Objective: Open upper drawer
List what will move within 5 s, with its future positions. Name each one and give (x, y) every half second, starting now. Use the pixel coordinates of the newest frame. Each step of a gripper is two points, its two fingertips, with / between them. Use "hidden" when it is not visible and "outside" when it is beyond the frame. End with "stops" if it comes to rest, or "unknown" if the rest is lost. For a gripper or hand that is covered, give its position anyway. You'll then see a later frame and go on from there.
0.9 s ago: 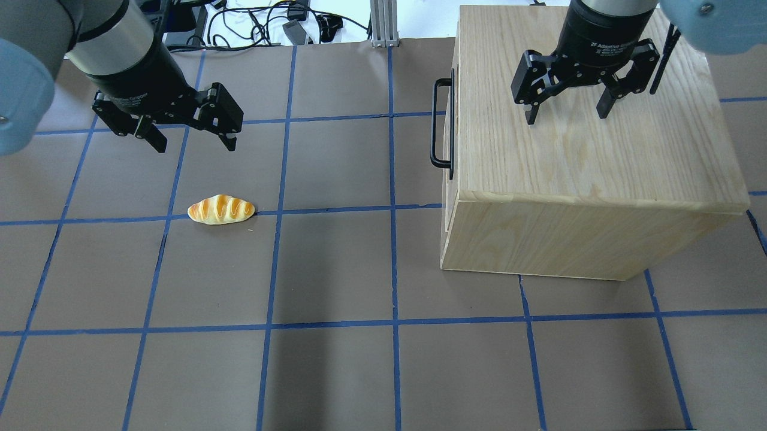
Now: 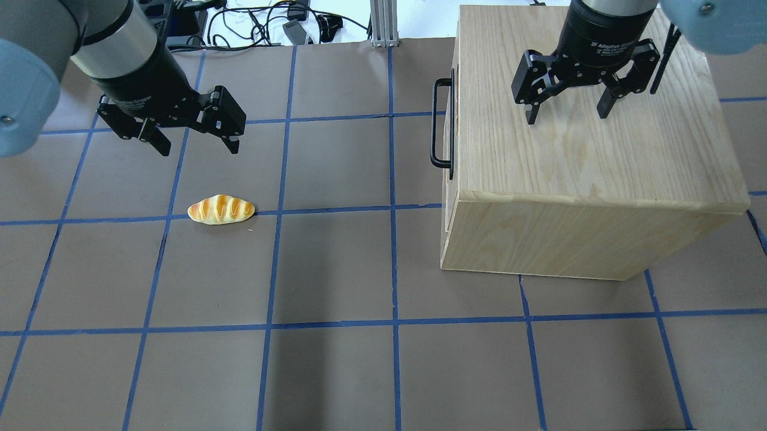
wooden upper drawer with black handle: (535, 125) (535, 125) (535, 125) (535, 125) (535, 125) (535, 125) (535, 125) (533, 125) (529, 125) (516, 125) (502, 125)
robot's left gripper: (171, 150)/(234, 148) (172, 152)/(235, 150) (210, 140)/(267, 132) (289, 135)/(338, 118) (368, 139)/(414, 115) (395, 147)/(441, 123) (397, 151)/(443, 129) (396, 151)/(442, 132) (387, 151)/(434, 136) (378, 151)/(426, 139) (356, 150)/(404, 141)

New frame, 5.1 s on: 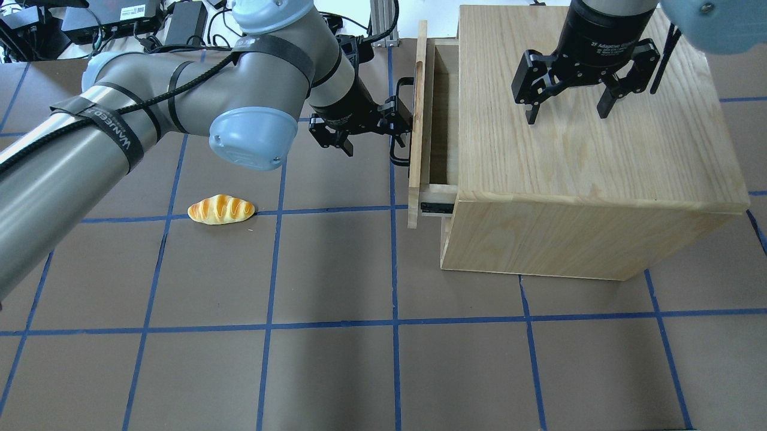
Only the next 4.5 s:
wooden upper drawer with black handle: (499, 125) (472, 125) (445, 125) (423, 125) (417, 125) stops
robot's left gripper: (353, 151)/(401, 143) (322, 147)/(369, 139) (298, 144)/(345, 134) (280, 143)/(326, 133) (266, 143)/(314, 134) (248, 145)/(299, 135) (174, 141)/(236, 136) (150, 139)/(216, 135) (163, 140)/(228, 134) (162, 140)/(227, 134)

